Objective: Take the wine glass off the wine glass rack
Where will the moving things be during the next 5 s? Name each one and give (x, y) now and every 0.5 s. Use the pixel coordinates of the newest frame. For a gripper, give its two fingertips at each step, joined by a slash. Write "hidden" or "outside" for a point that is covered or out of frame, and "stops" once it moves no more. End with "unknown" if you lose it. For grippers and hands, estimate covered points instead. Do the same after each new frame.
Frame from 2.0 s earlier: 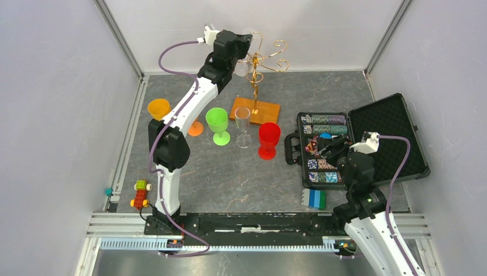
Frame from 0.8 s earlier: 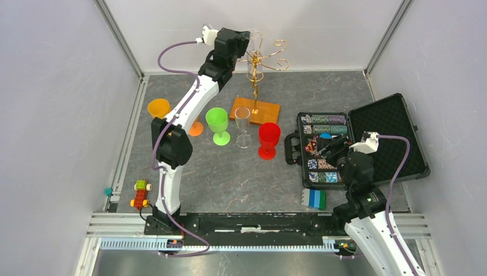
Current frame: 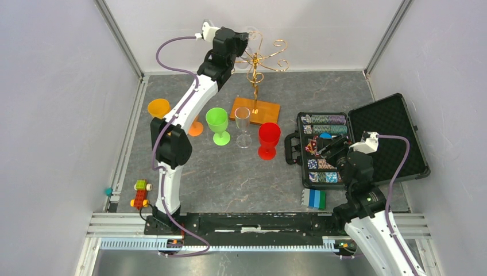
clear wine glass: (246, 52) (254, 42) (254, 47) (245, 48) (225, 47) (202, 48) (192, 69) (200, 109) (211, 134) (216, 139) (220, 141)
robot's left gripper: (246, 34)/(246, 34) (253, 26)/(253, 26) (257, 31)/(257, 31) (246, 31)/(246, 31) (226, 20)/(226, 20) (200, 27)/(200, 27) (180, 48)/(180, 48) (191, 97)/(191, 97) (206, 123)/(206, 123) stops
robot's right gripper: (318, 138)/(330, 146) (318, 138)/(330, 146) (318, 138)/(330, 146) (318, 138)/(330, 146) (318, 138)/(330, 146) (310, 134)/(326, 141) (290, 135)/(303, 131) (257, 145)/(265, 129) (221, 148)/(230, 124) (213, 138)/(217, 126) (212, 134)/(213, 132)

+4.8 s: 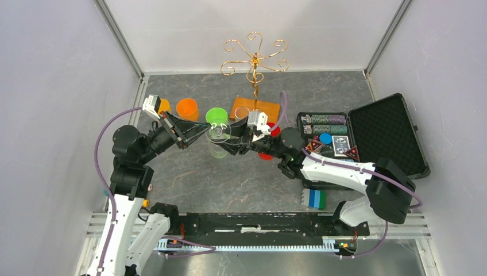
clear wine glass: (219, 142) (232, 136) (259, 125) (252, 126) (250, 123) (247, 121) (247, 123) (247, 124) (244, 124) (232, 126) (221, 128)
robot's left gripper: (210, 124)/(210, 124) (209, 125)/(208, 118) (216, 138)/(217, 130) (229, 137)/(226, 131) (231, 131)/(226, 125) (229, 127)/(225, 122) (228, 127)/(227, 126) (229, 126)/(229, 126) (231, 126)/(231, 126) (229, 123)/(229, 123) (217, 128)/(217, 128)
robot's right gripper: (211, 139)/(214, 129) (220, 129)/(220, 128) (266, 110)/(266, 109) (257, 111)/(257, 111) (256, 108)/(256, 108) (253, 108)/(253, 108) (255, 111)/(255, 111) (256, 112)/(257, 111) (260, 111)/(260, 111) (260, 116)/(262, 113) (277, 126)/(278, 120)

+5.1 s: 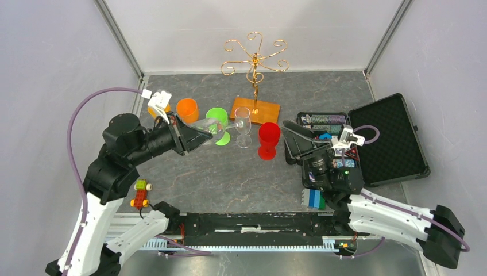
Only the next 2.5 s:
clear wine glass: (218, 129) (223, 146) (242, 159) (266, 168) stops
robot's left gripper: (212, 134)/(212, 134) (219, 146)/(219, 146) (249, 166)/(249, 166) (272, 171)/(272, 171) (266, 160)/(280, 171) (245, 133)/(268, 143)
robot's right gripper: (282, 127)/(284, 120) (283, 130)/(295, 129) (301, 130)/(315, 132) (304, 131)/(318, 135) (308, 132)/(322, 136) (316, 130)/(332, 135)

